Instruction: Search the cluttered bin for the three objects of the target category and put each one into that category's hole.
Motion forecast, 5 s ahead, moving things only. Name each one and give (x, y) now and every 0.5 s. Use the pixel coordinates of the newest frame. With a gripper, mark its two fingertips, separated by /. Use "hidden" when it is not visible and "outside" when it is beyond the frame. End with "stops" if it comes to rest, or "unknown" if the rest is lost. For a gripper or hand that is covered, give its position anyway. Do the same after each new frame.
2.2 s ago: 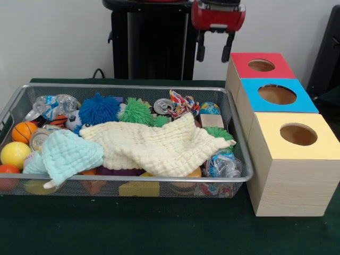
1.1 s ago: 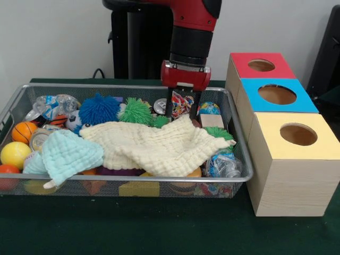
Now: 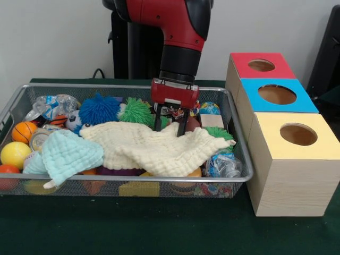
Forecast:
cream cloth: (158, 148) (158, 148) (159, 147) (159, 140) (157, 125) (149, 116) (131, 114) (127, 117) (126, 122) (127, 124) (129, 124)
multicolored spiky caterpillar toy: (171, 131) (173, 132) (176, 130) (178, 114) (173, 85) (153, 72) (123, 68) (117, 79) (121, 89) stops
multicolored rope toy: (183, 107) (183, 107) (183, 107) (187, 102) (192, 88) hidden (176, 107) stops
gripper: (175, 138)/(158, 135) (177, 144)/(161, 140) (174, 138)/(174, 138) (176, 110)/(176, 110) (173, 80)/(173, 80) (143, 69)/(143, 69) (113, 66)/(113, 66) (115, 80)/(114, 79) (132, 89)/(115, 85) (138, 89)/(121, 85) (147, 86)/(129, 83)

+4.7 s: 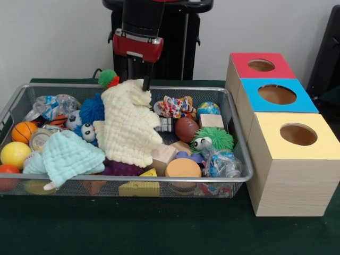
crushed plastic bottle: (53, 107) (53, 107) (53, 107) (53, 107) (53, 107) (53, 107) (53, 107) (53, 107) (54, 107) (41, 110) (37, 111)
gripper: (140, 89)/(123, 85) (148, 86)/(130, 82) (181, 86)/(162, 83) (207, 79)/(188, 75) (192, 83)/(174, 79) (158, 86)/(140, 80) (102, 84)/(86, 77) (71, 86)/(56, 78) (65, 96)/(54, 88) (55, 102)/(47, 93) (56, 111)/(48, 102)

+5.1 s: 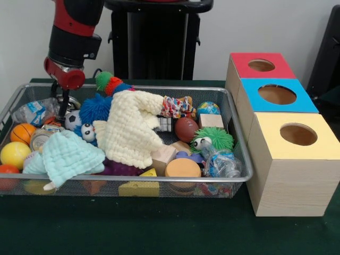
crushed plastic bottle: (37, 112) (37, 111) (38, 112) (38, 112) (37, 113) (37, 114) (33, 110) (32, 113) (31, 111) (55, 98) (115, 88)
gripper: (57, 112)/(49, 104) (59, 115)/(51, 107) (56, 111)/(47, 103) (49, 106)/(40, 98) (50, 108)/(41, 101) (53, 111)/(45, 103) (50, 110)/(46, 107) (47, 112)/(47, 112) (46, 110)/(46, 110) (70, 97)/(70, 97) (128, 84)/(128, 84)

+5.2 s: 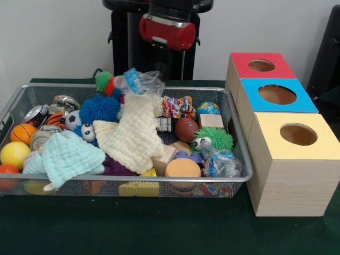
crushed plastic bottle: (139, 83) (205, 70) (242, 62) (255, 57) (265, 66) (282, 77) (302, 78) (311, 78) (300, 86) (289, 91) (288, 91)
gripper: (145, 81)/(145, 81) (211, 66)/(211, 66) (254, 58)/(254, 58) (270, 50)/(270, 50) (279, 55)/(279, 55) (291, 69)/(291, 69) (313, 72)/(313, 72) (330, 67)/(330, 67) (315, 81)/(315, 81) (303, 86)/(303, 86) (304, 85)/(304, 85)

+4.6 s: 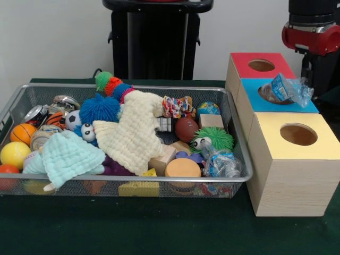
gripper: (304, 85)/(304, 85) (304, 85)/(304, 85) (314, 87)/(298, 82) (315, 82)/(299, 77) (306, 70)/(289, 65) (280, 75)/(261, 69) (221, 96)/(204, 88) (185, 122)/(166, 114) (220, 156)/(197, 151) (251, 161)/(229, 159) (248, 164)/(225, 163)

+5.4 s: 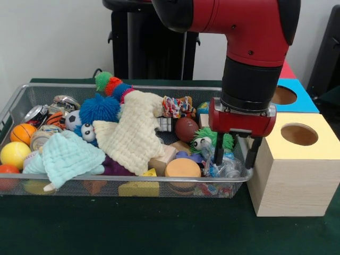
crushed plastic bottle: (221, 161) (221, 161) (220, 161) (217, 161) (212, 162) (214, 162) (216, 162) (215, 162) (214, 163) stops
gripper: (242, 167)/(219, 165) (238, 167)/(216, 165) (232, 168)/(210, 166) (213, 164)/(191, 163) (206, 163)/(185, 161) (216, 160)/(195, 159) (224, 156)/(204, 157) (226, 156)/(206, 156) (225, 159)/(205, 160) (225, 164)/(205, 165) (225, 166)/(206, 167)

